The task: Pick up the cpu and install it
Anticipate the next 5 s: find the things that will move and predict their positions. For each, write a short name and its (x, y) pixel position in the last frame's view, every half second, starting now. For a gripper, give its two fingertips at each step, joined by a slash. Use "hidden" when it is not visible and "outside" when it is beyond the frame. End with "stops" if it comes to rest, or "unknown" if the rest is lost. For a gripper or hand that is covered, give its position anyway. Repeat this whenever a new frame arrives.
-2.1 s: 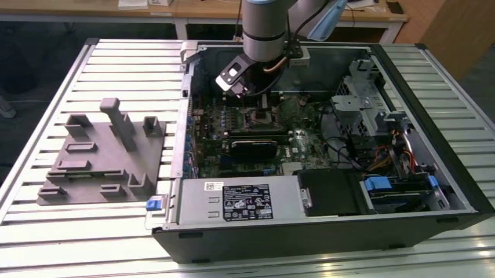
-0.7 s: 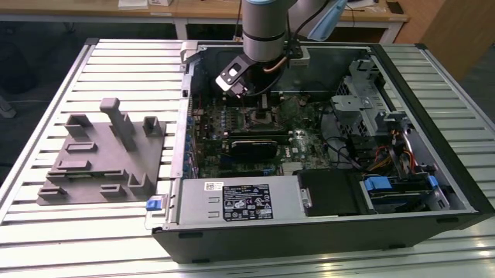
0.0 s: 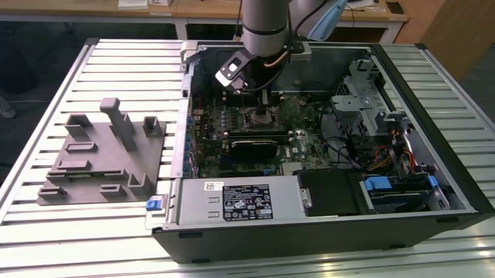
gripper: (261, 117)/(261, 117) (262, 113)/(261, 113) (262, 109)/(262, 108) (263, 104)/(263, 104) (263, 103)/(263, 103) (265, 104)/(265, 104) (268, 105)/(268, 104) stops

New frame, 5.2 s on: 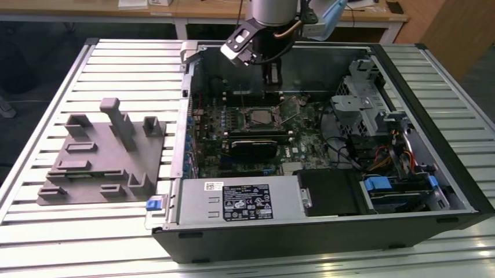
gripper: (269, 102)/(269, 102) (269, 100)/(269, 100) (269, 98)/(269, 98) (270, 98)/(270, 97) (272, 97)/(272, 97) (277, 97)/(277, 97) (281, 97)/(281, 97) (285, 97)/(284, 97) (289, 97)/(289, 97) (294, 97)/(294, 97) (299, 97)/(299, 97)

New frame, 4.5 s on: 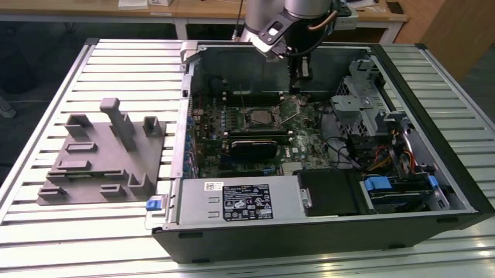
gripper: (294, 97)/(294, 97) (299, 97)/(299, 97) (304, 97)/(304, 97) (306, 100)/(306, 100) (307, 103)/(307, 102) (307, 105)/(307, 105) (306, 108)/(305, 108) stops

